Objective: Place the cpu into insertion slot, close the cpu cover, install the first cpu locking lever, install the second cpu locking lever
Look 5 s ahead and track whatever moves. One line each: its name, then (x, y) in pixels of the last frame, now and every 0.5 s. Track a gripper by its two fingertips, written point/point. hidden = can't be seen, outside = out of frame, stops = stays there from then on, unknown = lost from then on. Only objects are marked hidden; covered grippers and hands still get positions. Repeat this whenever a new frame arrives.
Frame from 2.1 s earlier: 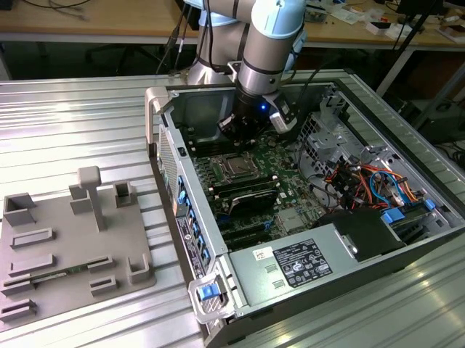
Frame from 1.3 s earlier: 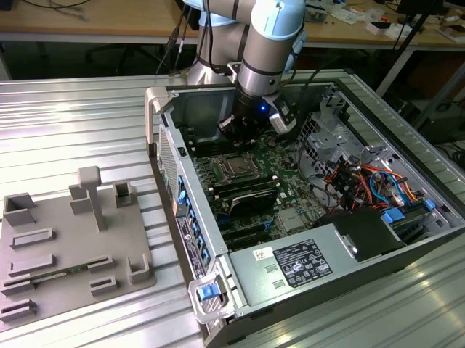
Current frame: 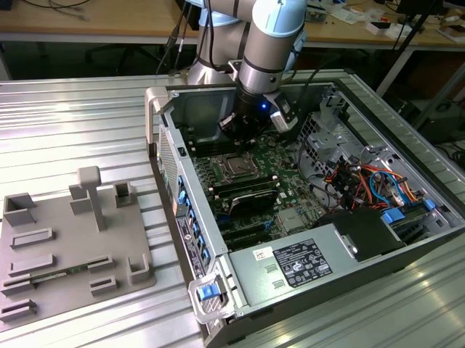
gripper: (241, 147)/(241, 147) (242, 147)/(242, 147) (242, 147)/(242, 147) (242, 146)/(242, 147) (243, 148)/(243, 148) (244, 150)/(244, 150) (246, 153)/(246, 153) (250, 153)/(249, 153) (252, 155)/(252, 155) (255, 159)/(254, 159) (256, 160)/(256, 160)

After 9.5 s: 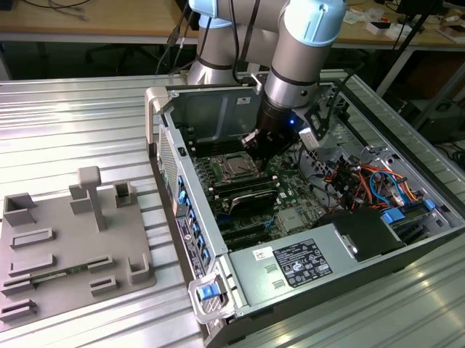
gripper: (262, 165)/(262, 165) (261, 166)/(261, 166) (259, 168)/(258, 168) (254, 170)/(254, 170) (248, 172)/(248, 172) (243, 175)/(242, 175) (238, 176)/(238, 176) (234, 177)/(234, 177) (232, 178)/(231, 178) stops

